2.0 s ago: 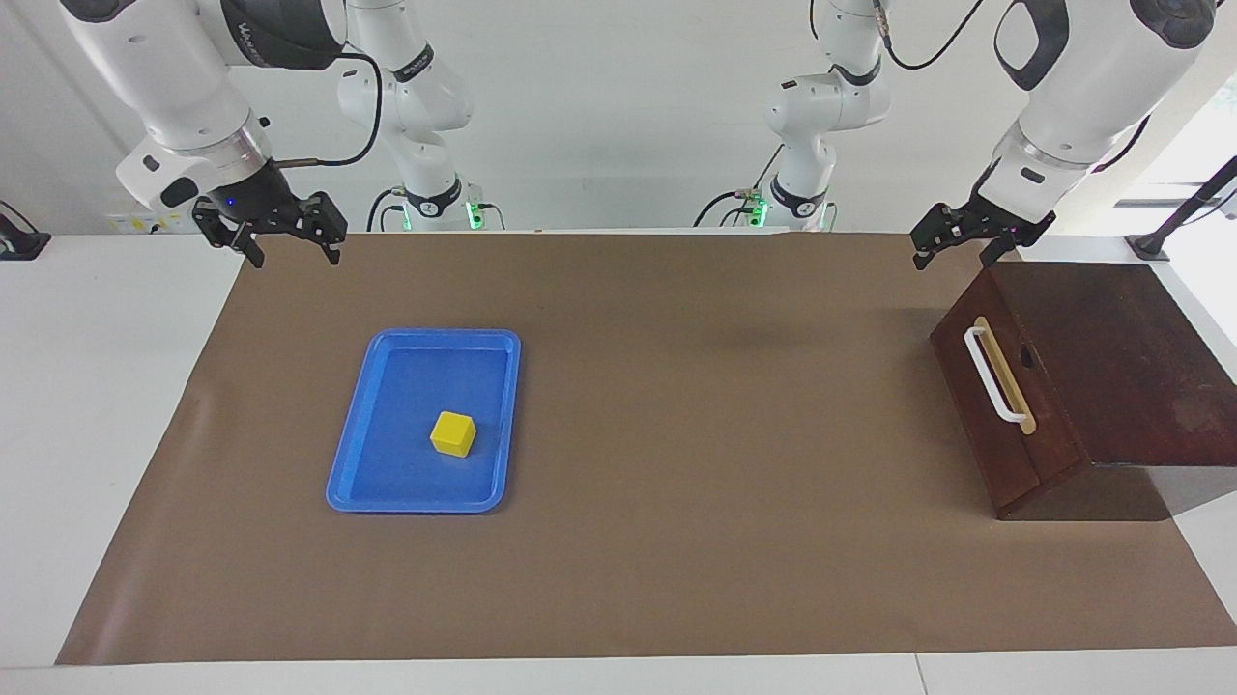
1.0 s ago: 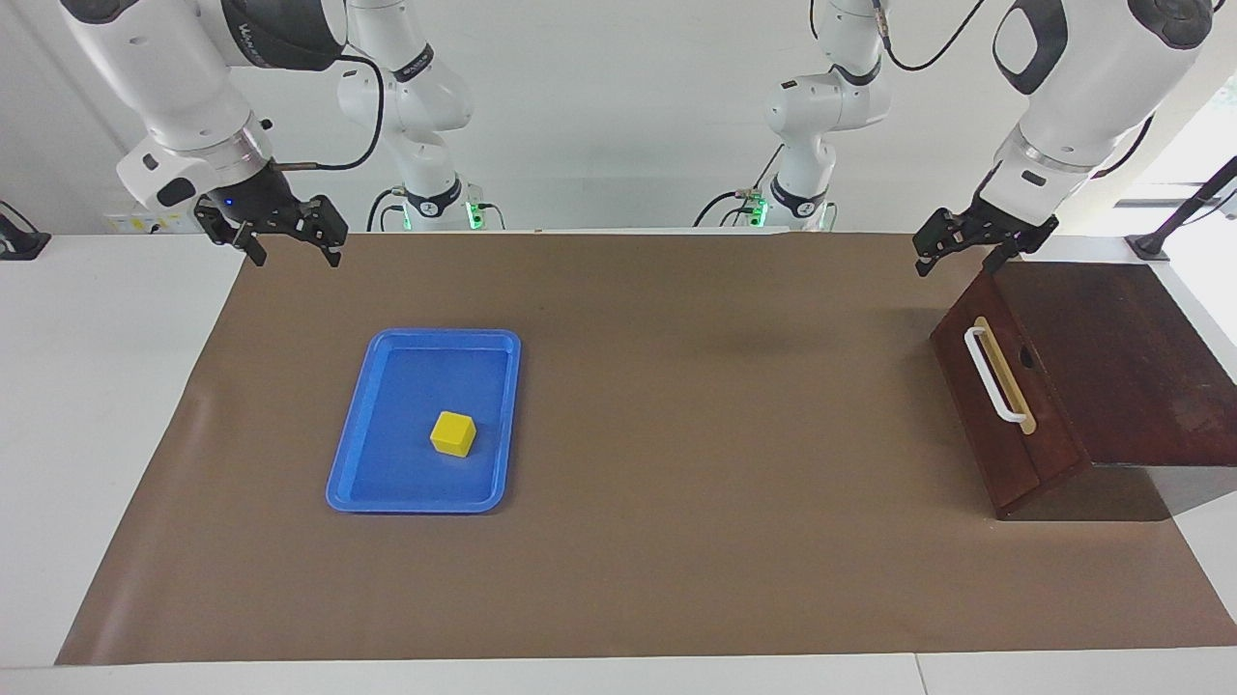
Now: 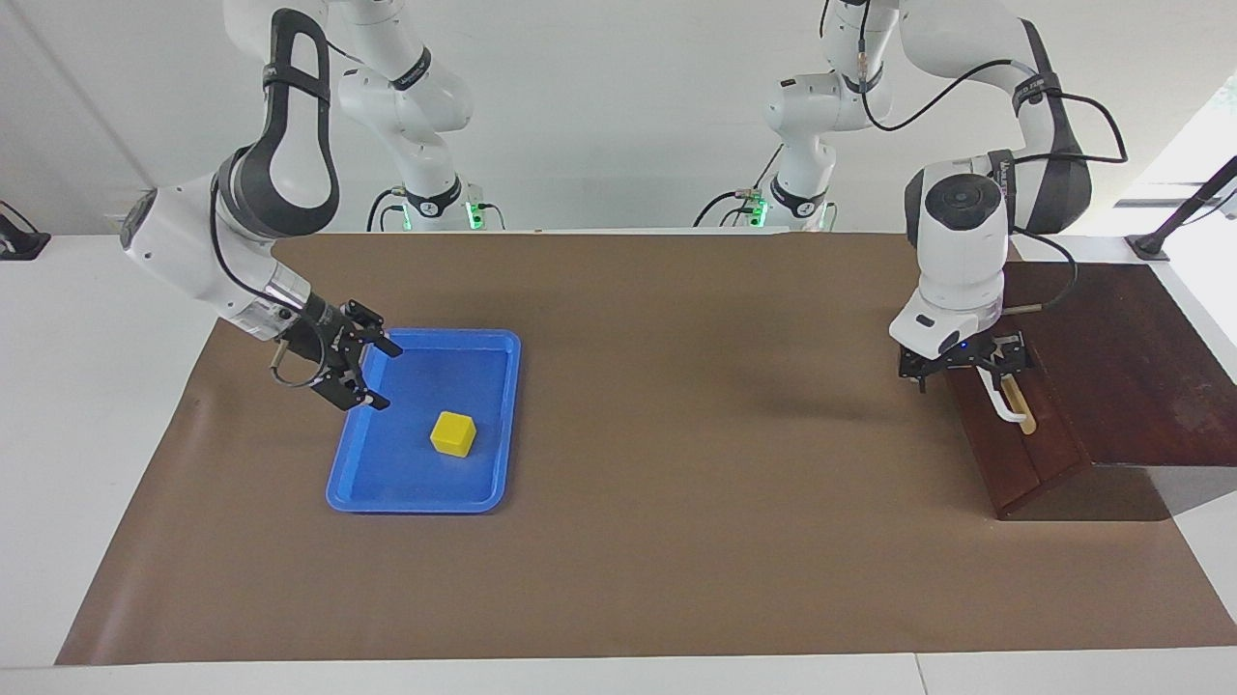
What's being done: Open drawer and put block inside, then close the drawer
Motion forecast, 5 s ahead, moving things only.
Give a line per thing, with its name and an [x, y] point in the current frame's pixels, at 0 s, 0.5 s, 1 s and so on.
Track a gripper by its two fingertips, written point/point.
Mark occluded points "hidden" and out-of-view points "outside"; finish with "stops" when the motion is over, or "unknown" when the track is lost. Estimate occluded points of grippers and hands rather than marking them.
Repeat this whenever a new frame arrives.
yellow block: [452, 432] [452, 432] [452, 432] [452, 432] [455, 431] [458, 429] [469, 424] [511, 405] [621, 354] [657, 337] [661, 336]
wooden drawer with white handle: [1057, 380] [1057, 380] [1055, 380] [1039, 380] [994, 380] [982, 380] stops
robot's left gripper: [931, 392]/[997, 388] [933, 392]/[997, 389] [938, 393]/[1002, 389] [907, 398]/[970, 394] [857, 399]/[918, 395] [853, 391]/[915, 385] [791, 368]/[847, 348] [792, 378]/[814, 336] [766, 377]/[760, 328] [689, 374]/[683, 326] [684, 368]/[678, 320]
robot's right gripper: [405, 364]/[391, 412] [429, 381]/[415, 430] [449, 392]/[434, 438] [450, 397]/[434, 442] [450, 402]/[432, 446] [459, 413]/[448, 441] [468, 413]/[459, 440] [530, 372]/[525, 402] [636, 331]/[635, 359] [655, 320]/[656, 348] [655, 322]/[656, 350]

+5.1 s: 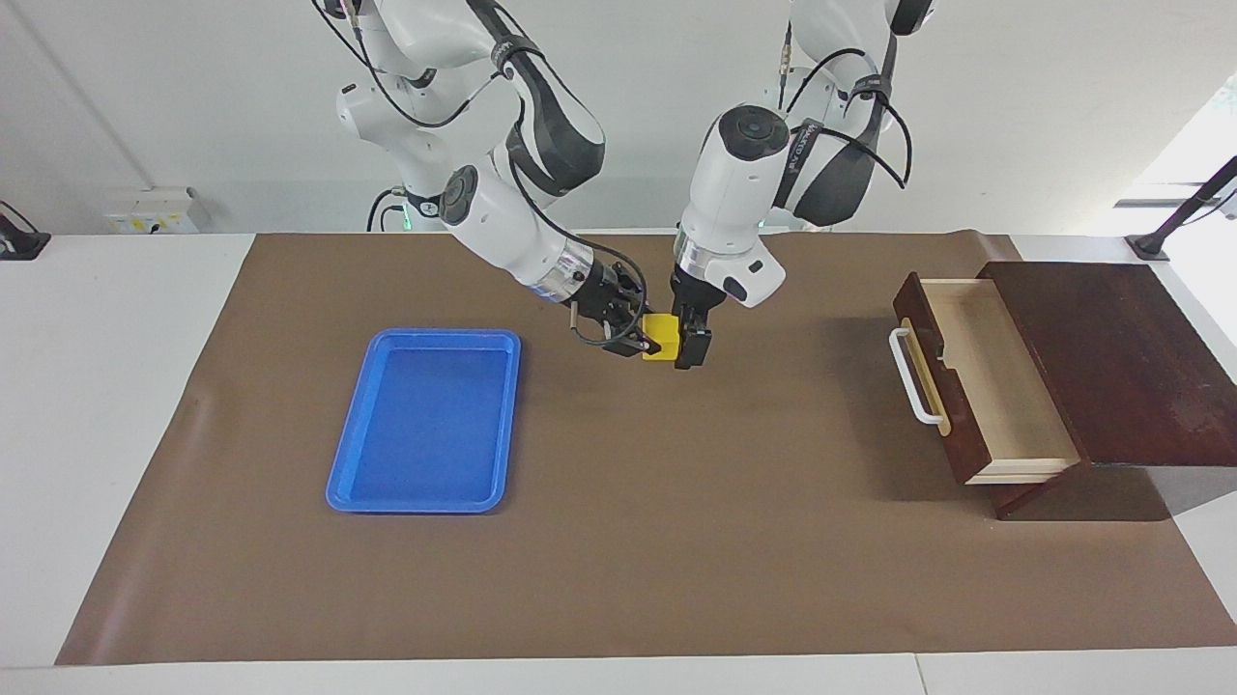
yellow block: [661, 336] [661, 336] [661, 336] [661, 336] [670, 336] [832, 314] [976, 323] [990, 345] [970, 359] [972, 359] [982, 359]
robot's left gripper: [684, 368]/[678, 320] [676, 363]/[672, 316] [672, 358]/[669, 320] [671, 354]/[670, 326] [681, 354]/[679, 326] [850, 324]/[843, 295] [1005, 340]/[993, 312] [1000, 371]/[989, 344] [992, 378]/[975, 335] [954, 374]/[931, 325] [947, 389]/[926, 342]
robot's right gripper: [655, 322]/[656, 349] [655, 321]/[656, 349] [656, 321]/[657, 349] [656, 321]/[657, 349] [653, 312]/[653, 355] [645, 311]/[644, 360] [527, 322]/[531, 370] [408, 304]/[447, 330] [301, 273]/[368, 279] [270, 257]/[341, 261] [287, 278]/[353, 284]

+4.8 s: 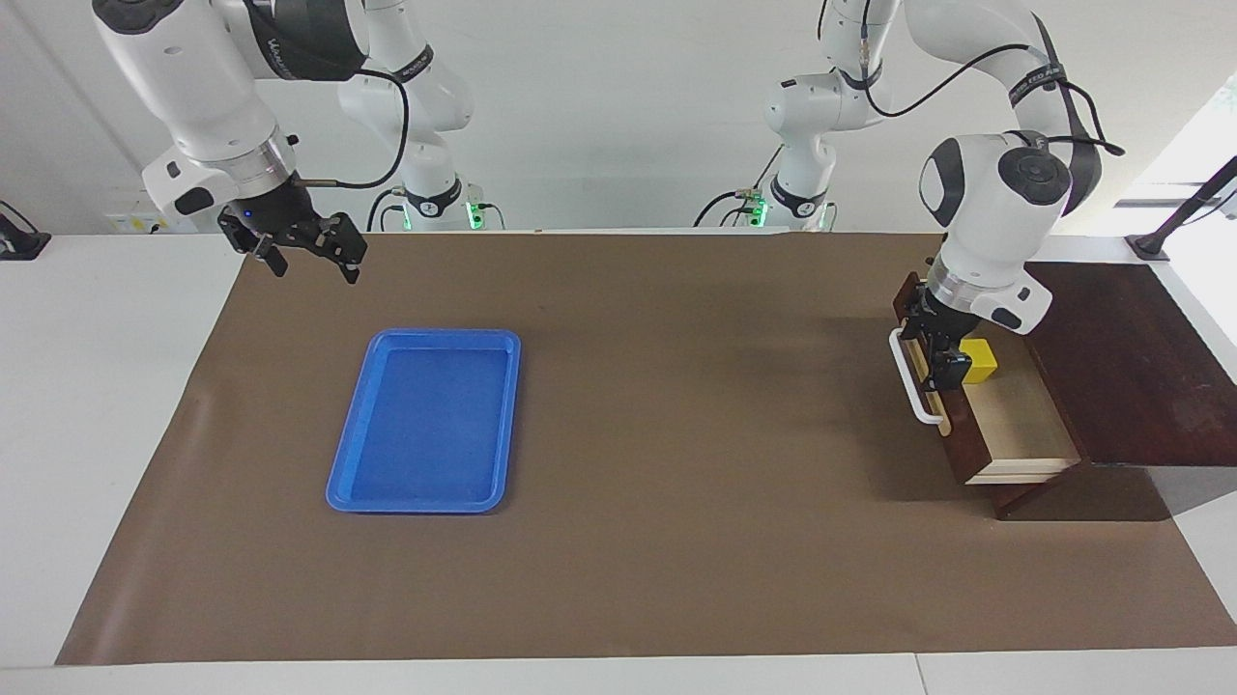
wooden drawer with white handle: [982, 380] [1004, 380] [1040, 380] [1052, 380] stops
robot's left gripper: [925, 387]/[906, 339] [981, 387]/[957, 340] [1010, 381]/[986, 335] [1018, 380]/[993, 334] [1020, 377]/[1000, 330] [970, 328]/[987, 285] [898, 290]/[952, 272] [883, 284]/[944, 276] [880, 278]/[942, 271] [897, 270]/[960, 265] [907, 268]/[970, 262]

